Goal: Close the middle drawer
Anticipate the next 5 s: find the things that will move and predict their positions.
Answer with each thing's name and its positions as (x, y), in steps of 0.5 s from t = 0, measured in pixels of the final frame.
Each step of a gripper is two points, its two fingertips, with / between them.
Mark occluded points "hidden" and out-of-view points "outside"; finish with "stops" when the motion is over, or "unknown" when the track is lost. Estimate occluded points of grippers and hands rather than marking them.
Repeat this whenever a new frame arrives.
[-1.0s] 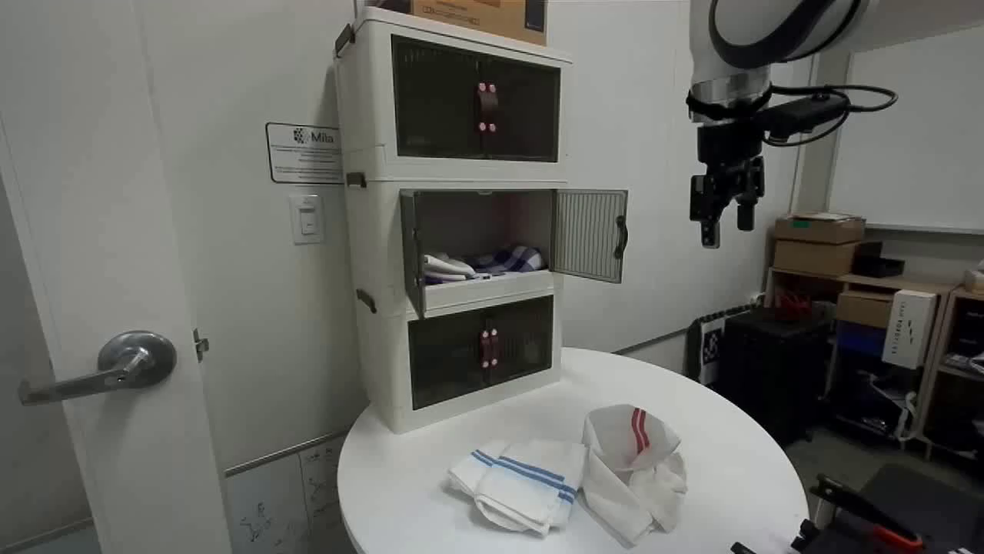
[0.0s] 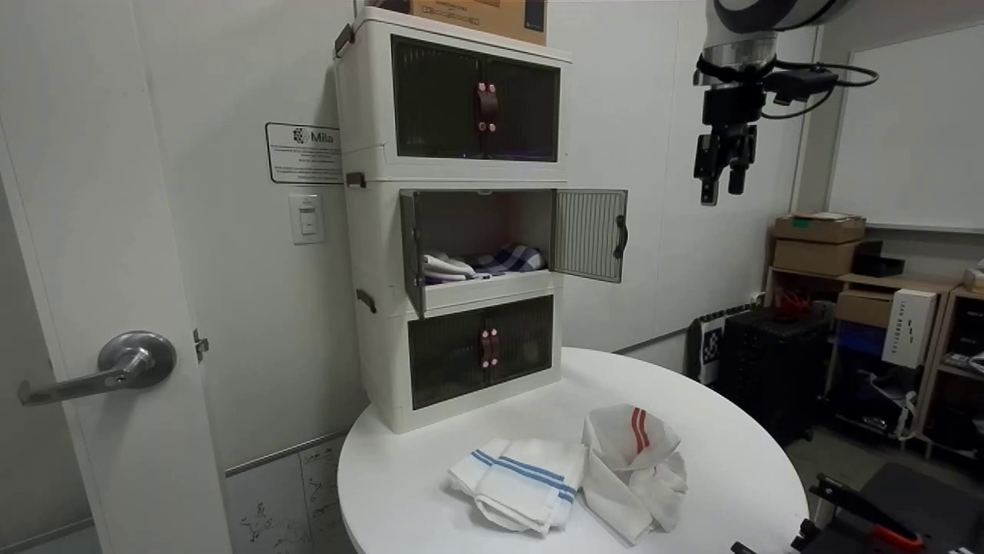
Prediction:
translucent dark cabinet door with handle: (590, 234) (590, 234) (590, 234) (590, 234) (590, 234) (587, 235) (578, 236) (565, 237) (558, 237) (553, 237) (547, 237)
gripper: (735, 194)/(710, 206) (689, 163)/(667, 174) (636, 164)/(618, 175) (622, 187)/(610, 197) (623, 203)/(613, 212) (604, 208)/(597, 217) (592, 210)/(587, 218) (581, 216)/(579, 223) (568, 211)/(566, 220) (559, 204)/(559, 213) (554, 209)/(552, 218)

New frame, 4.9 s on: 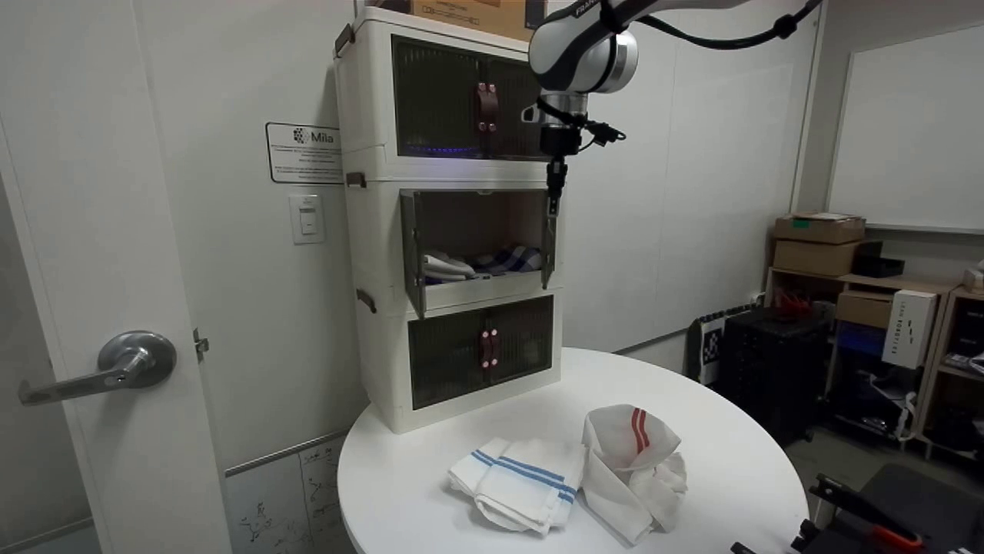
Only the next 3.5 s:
translucent dark cabinet door with handle: (549, 237) (543, 237) (537, 236) (530, 235) (521, 233) stops
gripper: (555, 208)/(554, 217) (550, 208)/(545, 218) (549, 209)/(532, 220) (548, 207)/(526, 217) (542, 207)/(523, 219) (553, 210)/(535, 221) (610, 222)/(591, 235) (641, 243)/(618, 255)

